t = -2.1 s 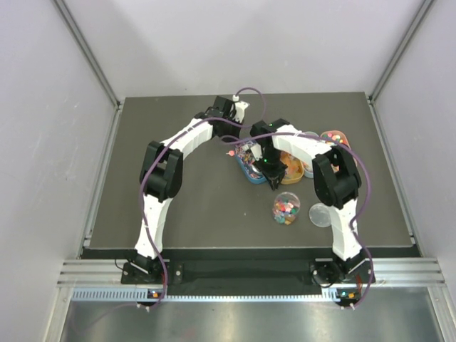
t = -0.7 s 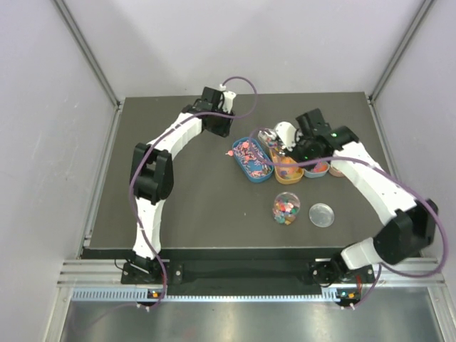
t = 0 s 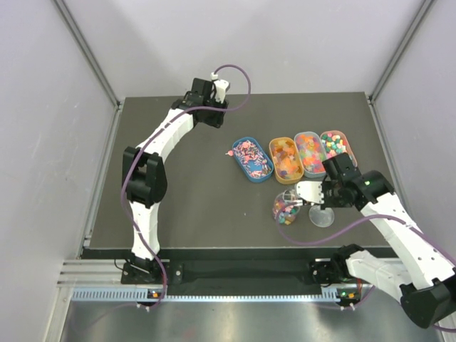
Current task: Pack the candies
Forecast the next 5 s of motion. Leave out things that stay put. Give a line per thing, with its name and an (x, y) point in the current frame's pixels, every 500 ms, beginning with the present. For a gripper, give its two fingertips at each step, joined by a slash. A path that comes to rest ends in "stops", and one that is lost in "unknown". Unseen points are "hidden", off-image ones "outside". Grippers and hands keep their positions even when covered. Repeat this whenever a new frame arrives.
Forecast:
metal scoop: (294, 197) (301, 194) (302, 196) (298, 197) (295, 188) (293, 179) (286, 158) (282, 148) (282, 141) (284, 139) (289, 139)
robot's left gripper: (212, 119)/(221, 122) (212, 119)/(221, 122) (210, 118)/(219, 122) (210, 120)/(218, 123) (208, 123)/(216, 126) (215, 120)/(223, 123) (262, 120)/(267, 121) (269, 132)/(273, 132) (271, 135)/(275, 136) (274, 136)/(278, 137) (268, 124)/(273, 126)
robot's right gripper: (340, 197)/(340, 195) (349, 180)/(348, 178) (346, 175)/(345, 173) (336, 179)/(335, 177) (334, 170)/(333, 168) (340, 165)/(339, 163) (327, 159)/(328, 157) (322, 160)/(323, 158) (320, 151)/(321, 149) (318, 148)/(319, 146) (324, 148)/(325, 146)

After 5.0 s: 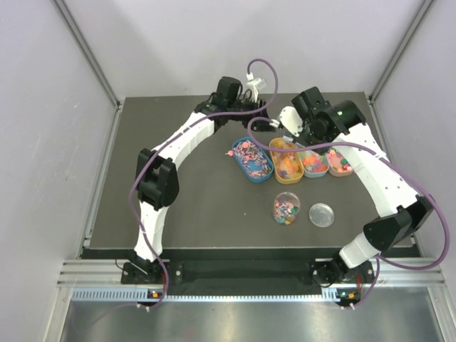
pale blue tray of gummies: (311, 155) (311, 155) (311, 155) (311, 155) (311, 155) (310, 154) (309, 154) (307, 153) (305, 151) (302, 150) (300, 150)
metal scoop: (289, 139) (299, 147) (295, 157) (298, 160) (311, 162) (316, 163) (313, 163) (309, 161) (305, 154) (303, 153) (301, 153)
robot's left gripper: (269, 127)/(274, 128) (267, 127)/(272, 129) (282, 123)/(289, 126) (284, 119)/(291, 123) (290, 128)/(296, 132) (295, 133)/(300, 136) (295, 135)/(300, 138) (293, 122)/(299, 126) (280, 117)/(287, 119) (282, 121)/(287, 123) (280, 114)/(285, 117)
robot's right gripper: (322, 148)/(323, 146) (342, 155)/(343, 153) (343, 160)/(343, 158) (343, 161)/(343, 159) (345, 165)/(345, 163) (335, 168)/(336, 166) (331, 172)/(332, 170) (328, 179)/(329, 178) (322, 170)/(324, 169) (316, 173)/(318, 172) (314, 182)/(315, 182)

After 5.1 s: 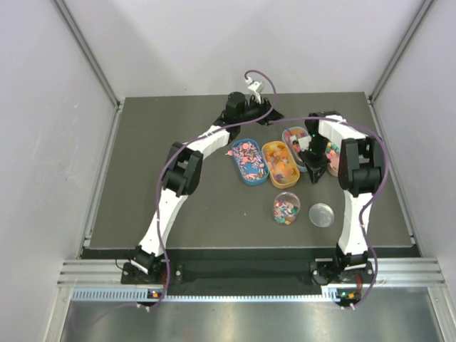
metal scoop: (301, 152) (310, 149) (323, 159) (317, 184) (304, 195) (296, 201) (295, 196) (299, 162) (294, 155) (295, 151) (312, 154)
robot's left gripper: (278, 112)/(283, 115) (276, 107)/(281, 109) (254, 107)/(259, 110) (243, 121)/(249, 124) (237, 120)/(243, 123) (235, 120)/(241, 123) (234, 120)/(240, 123) (249, 124)/(254, 126) (281, 140)/(285, 144) (285, 143)/(289, 147) (286, 133)/(290, 138)
robot's right gripper: (314, 183)/(316, 182) (324, 165)/(325, 164) (348, 185)/(349, 184) (358, 185)/(358, 183) (340, 188)/(340, 186) (340, 175)/(339, 173) (341, 171)/(340, 170) (349, 155)/(349, 152) (338, 161)/(338, 159) (334, 151)/(334, 149) (344, 161)/(345, 159)

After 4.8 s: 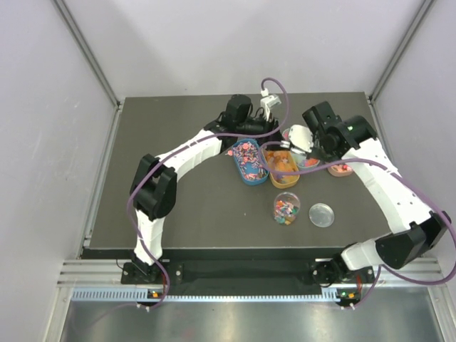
pink tray of colourful candies: (338, 153) (338, 153) (337, 153) (336, 153) (333, 152) stops
metal scoop: (300, 154) (339, 155) (345, 154) (342, 156) (336, 156) (328, 152) (328, 146) (332, 132) (323, 131) (308, 135) (306, 141)
robot's left gripper: (286, 143)/(290, 147) (281, 126)/(287, 130) (290, 125)/(296, 129) (285, 112)/(294, 118) (278, 118)/(287, 123) (282, 121)/(290, 126) (287, 132)/(294, 136) (287, 118)/(294, 123) (284, 106)/(288, 109) (291, 125)/(296, 128) (292, 132)/(296, 135)
robot's right gripper: (338, 156)/(339, 154) (369, 163)/(370, 162) (376, 162)/(377, 161) (369, 161)/(370, 159) (358, 168)/(359, 167) (351, 182)/(353, 181) (352, 169)/(353, 168) (355, 160)/(356, 159) (349, 160)/(350, 158) (336, 157)/(337, 155) (339, 151)/(340, 149)

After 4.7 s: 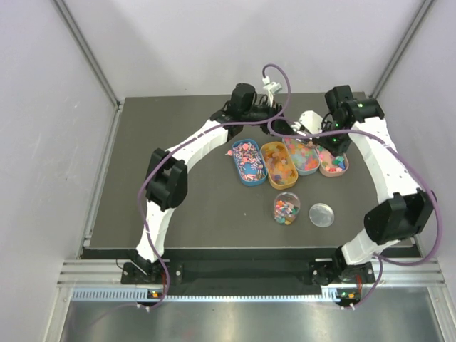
metal scoop: (306, 138) (306, 145) (307, 156) (310, 181) (307, 196) (319, 174) (328, 151) (338, 128) (343, 127) (344, 139) (344, 146)
robot's left gripper: (290, 130)/(295, 132) (293, 133)/(297, 136) (288, 133)/(293, 137) (239, 111)/(246, 114) (242, 113)/(249, 116) (267, 106)/(274, 110) (289, 121)/(296, 127) (238, 113)/(238, 113) (229, 151)/(229, 151) (230, 159)/(230, 159) (235, 168)/(235, 168)
robot's right gripper: (335, 154)/(336, 152) (341, 152)/(342, 150) (337, 169)/(338, 167) (339, 177)/(338, 175) (337, 186)/(336, 184) (344, 172)/(345, 170) (350, 160)/(351, 158) (359, 129)/(361, 128) (357, 137)/(359, 136) (357, 161)/(359, 160) (357, 164)/(359, 164)

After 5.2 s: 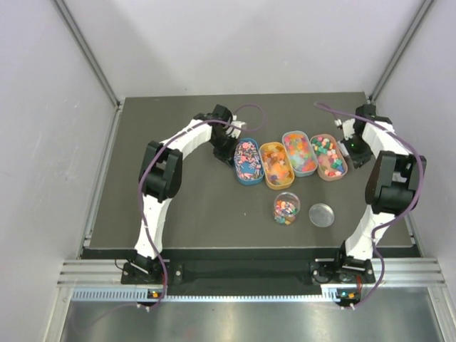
blue tray of lollipops: (249, 162) (240, 161) stops
orange tray of gummies: (276, 165) (269, 168) stops
pale blue tray of gummies: (300, 154) (294, 158) stops
pink tray of colourful candies: (328, 157) (323, 165) stops
metal scoop: (344, 149) (338, 156) (339, 152) (347, 139) (344, 141) (339, 147) (335, 148) (329, 150) (323, 152) (320, 149) (318, 148)
robot's left gripper: (233, 166)/(233, 166) (225, 167)/(225, 167) (224, 161)/(224, 161) (245, 117)/(250, 122) (270, 128)/(274, 131) (260, 128)/(265, 130) (259, 132)/(263, 134) (256, 133)/(260, 135) (255, 134)/(259, 135) (255, 135)/(259, 136) (253, 138)/(257, 139)
robot's right gripper: (355, 167)/(357, 166) (350, 173)/(351, 172) (353, 174)/(355, 173) (367, 157)/(369, 156) (360, 155)/(361, 153) (364, 147)/(365, 145) (361, 142)/(362, 140) (354, 141)/(354, 139) (354, 145)/(354, 143) (353, 136)/(353, 134) (350, 134)/(350, 132)

